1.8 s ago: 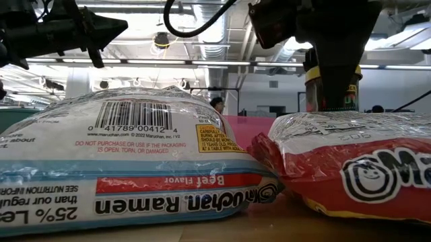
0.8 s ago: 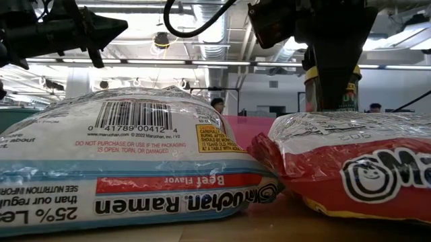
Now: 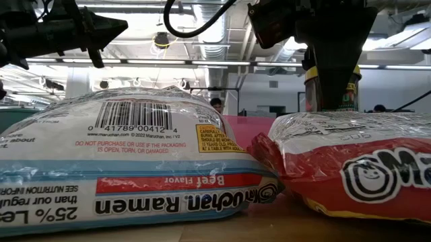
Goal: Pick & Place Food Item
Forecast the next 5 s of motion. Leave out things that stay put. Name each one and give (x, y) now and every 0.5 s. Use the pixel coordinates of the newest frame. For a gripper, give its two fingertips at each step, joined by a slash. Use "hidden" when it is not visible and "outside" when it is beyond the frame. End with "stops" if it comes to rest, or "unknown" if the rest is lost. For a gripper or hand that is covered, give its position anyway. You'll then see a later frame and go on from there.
seasoning bottle with yellow lid: (332, 112) (318, 78) (288, 49) (272, 41) (260, 47) (261, 64) (269, 77) (262, 81) (252, 83) (245, 86) (248, 95)
robot's right gripper: (333, 111)/(331, 118) (317, 73)/(314, 88) (290, 33)/(287, 54) (273, 25)/(274, 38) (253, 43)/(257, 50) (256, 67)/(263, 71) (266, 75)/(272, 77) (263, 80)/(269, 81) (248, 77)/(255, 79) (238, 79)/(246, 81) (242, 93)/(250, 95)

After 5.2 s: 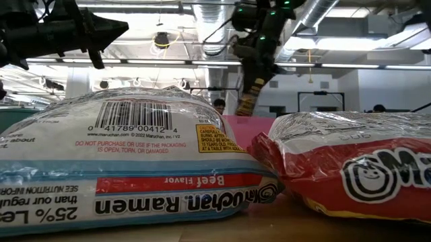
seasoning bottle with yellow lid: (250, 99) (288, 82) (314, 83) (322, 97) (327, 114) hidden hidden hidden hidden hidden hidden
robot's right gripper: (246, 92)/(254, 94) (282, 74)/(291, 78) (311, 78)/(321, 79) (310, 98)/(319, 98) (315, 115)/(325, 115) (318, 126)/(328, 126) (322, 129)/(331, 128) (327, 133)/(335, 132) stops

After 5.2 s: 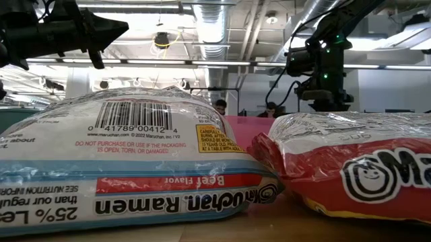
robot's right gripper: (324, 133)/(332, 132) (324, 130)/(332, 129) (321, 126)/(329, 125) (321, 126)/(328, 125) (320, 126)/(328, 125) (325, 126)/(332, 125) (326, 126)/(328, 125) (313, 125)/(317, 124) (323, 126)/(327, 125) (325, 128)/(329, 127) (333, 136)/(337, 134)

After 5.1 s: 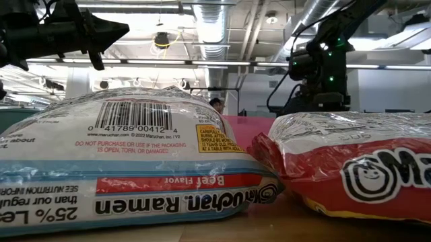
robot's left gripper: (129, 29)/(129, 28) (129, 29)/(129, 28) (129, 29)/(129, 28) (130, 29)/(129, 28) (130, 29)/(129, 28) (130, 29)/(129, 28) (130, 29)/(129, 28) (129, 28)/(129, 27) (127, 20)/(126, 19) (135, 10)/(134, 9) outside
robot's right gripper: (332, 136)/(336, 134) (333, 137)/(337, 134) (318, 124)/(324, 122) (294, 102)/(304, 103) (259, 80)/(269, 85) (238, 54)/(244, 64) (225, 37)/(230, 48) (228, 56)/(233, 66) (229, 67)/(234, 71) (229, 68)/(230, 68) (230, 69)/(230, 69)

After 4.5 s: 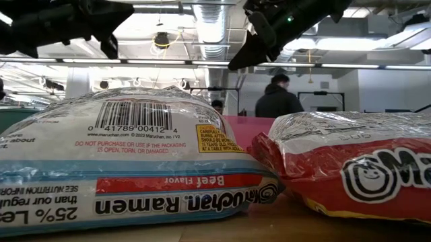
robot's left gripper: (135, 10)/(134, 9) outside outside outside outside outside outside outside outside outside outside
robot's right gripper: (229, 68)/(230, 68) (230, 69)/(230, 69) (230, 69)/(230, 69) (230, 68)/(230, 68) (230, 69)/(230, 69) (231, 70)/(231, 70) (232, 72)/(232, 72) (233, 75)/(233, 75) stops

